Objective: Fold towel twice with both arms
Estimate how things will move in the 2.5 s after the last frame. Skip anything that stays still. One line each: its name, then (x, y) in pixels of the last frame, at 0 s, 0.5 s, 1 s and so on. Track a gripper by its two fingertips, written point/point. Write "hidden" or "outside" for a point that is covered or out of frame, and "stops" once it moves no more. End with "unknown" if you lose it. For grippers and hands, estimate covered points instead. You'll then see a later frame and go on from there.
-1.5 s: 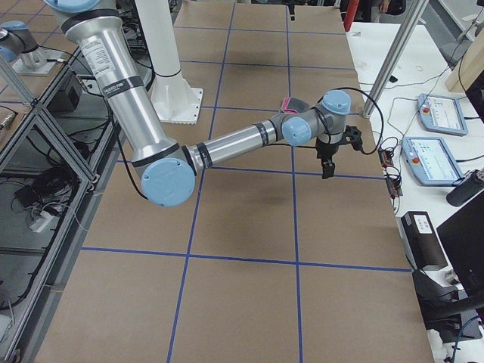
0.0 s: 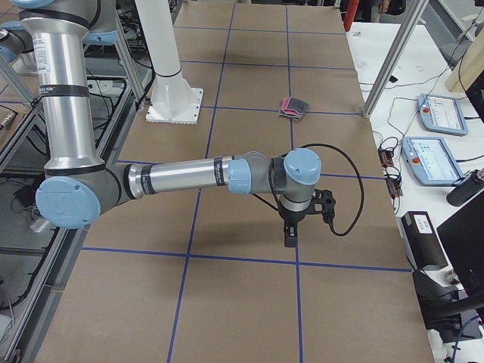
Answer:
robot's right gripper: (289, 217)/(289, 243) (277, 216)/(277, 243) (277, 213)/(276, 240) (274, 214)/(273, 241) (269, 219)/(268, 246) (267, 221)/(266, 249)

